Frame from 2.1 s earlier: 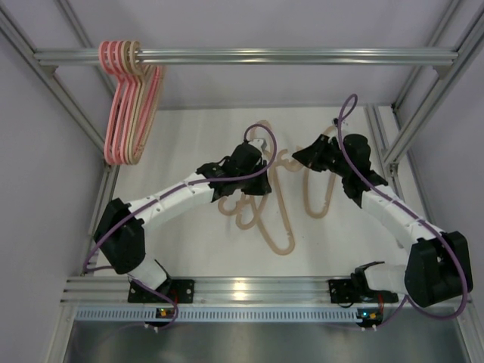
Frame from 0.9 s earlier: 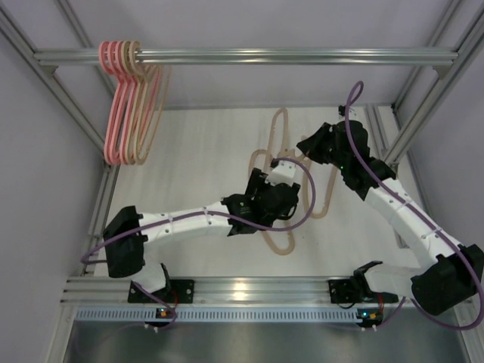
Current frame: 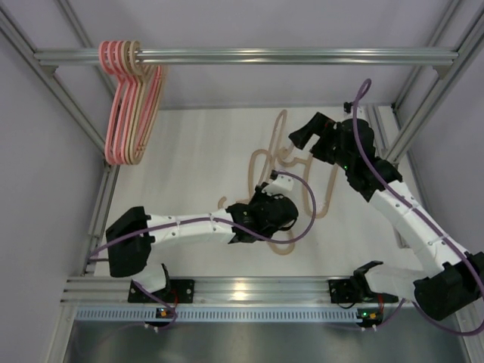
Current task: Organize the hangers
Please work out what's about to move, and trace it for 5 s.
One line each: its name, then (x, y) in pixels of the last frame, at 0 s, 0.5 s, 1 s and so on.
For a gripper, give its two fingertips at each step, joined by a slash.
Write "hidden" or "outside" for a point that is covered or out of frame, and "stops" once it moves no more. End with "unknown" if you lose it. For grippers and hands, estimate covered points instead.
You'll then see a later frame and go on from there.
beige plastic hanger: (271, 160) (256, 157) (225, 119) (192, 106) (176, 105) (162, 107) (151, 108) stops
beige plastic hanger: (266, 202) (266, 202) (266, 202) (266, 202) (266, 202) (266, 202) (266, 202) (266, 202) (266, 201) (264, 197) (270, 188)
robot's left gripper: (259, 194)/(260, 195) (243, 185)/(244, 186) (205, 142)/(206, 142) (185, 131)/(187, 131) (171, 130)/(172, 130) (137, 134)/(166, 127) (152, 135)/(180, 127) (216, 167)/(243, 165) (208, 178)/(233, 175) (196, 178)/(221, 173) (199, 177)/(222, 169)
robot's right gripper: (292, 135)/(313, 145) (318, 124)/(339, 132) (309, 146)/(331, 151) (308, 150)/(329, 154) (305, 153)/(327, 157) (294, 166)/(315, 169) (285, 179)/(307, 179) (265, 204)/(282, 197) (255, 223)/(267, 215) (262, 216)/(262, 216) (264, 201)/(265, 201)

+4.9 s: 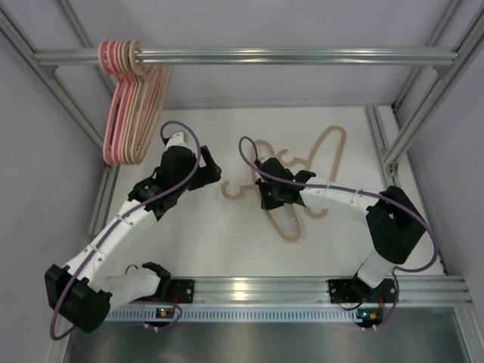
beige plastic hanger: (271, 190) (263, 175) (260, 168) (261, 167) (251, 156) (213, 123) (191, 105) (181, 104) (163, 101) (156, 108) (150, 108)
robot's left gripper: (197, 177)/(220, 170) (231, 190)/(254, 188) (245, 200)/(263, 200) (253, 198)/(255, 198) (239, 191)/(240, 191) (197, 152)/(198, 153) (182, 133)/(184, 134) (173, 130)/(174, 130) (161, 128)/(163, 128) (128, 130)/(160, 122) (162, 145)/(188, 138)
robot's right gripper: (264, 204)/(265, 204) (255, 187)/(255, 187) (251, 177)/(252, 177) (254, 178)/(254, 178) (274, 159)/(291, 169) (291, 169)/(312, 174) (291, 172)/(312, 176) (288, 175)/(309, 178) (287, 178)/(308, 181) (288, 173)/(312, 175) (301, 165)/(317, 168)

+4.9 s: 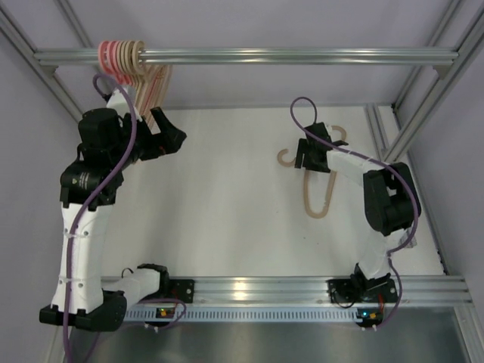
beige plastic hanger: (319, 169) (319, 169) (318, 177) (306, 178) (300, 174) (291, 173) (261, 160) (216, 129) (188, 110) (174, 103) (156, 105)
robot's left gripper: (158, 141)/(185, 135) (176, 149)/(200, 143) (224, 166)/(249, 167) (252, 197)/(276, 202) (276, 199)/(293, 203) (281, 202)/(281, 202) (253, 196)/(253, 196) (201, 154)/(202, 154) (180, 138)/(181, 138) (169, 130)/(170, 130) (143, 133)/(164, 130)
robot's right gripper: (300, 166)/(317, 169) (305, 168)/(312, 169) (306, 177)/(307, 178) (296, 172)/(296, 172) (291, 170)/(291, 170) (287, 164)/(291, 169) (296, 158)/(313, 169) (306, 164)/(326, 170) (306, 166)/(327, 171) (305, 168)/(326, 173) (305, 171)/(326, 176)

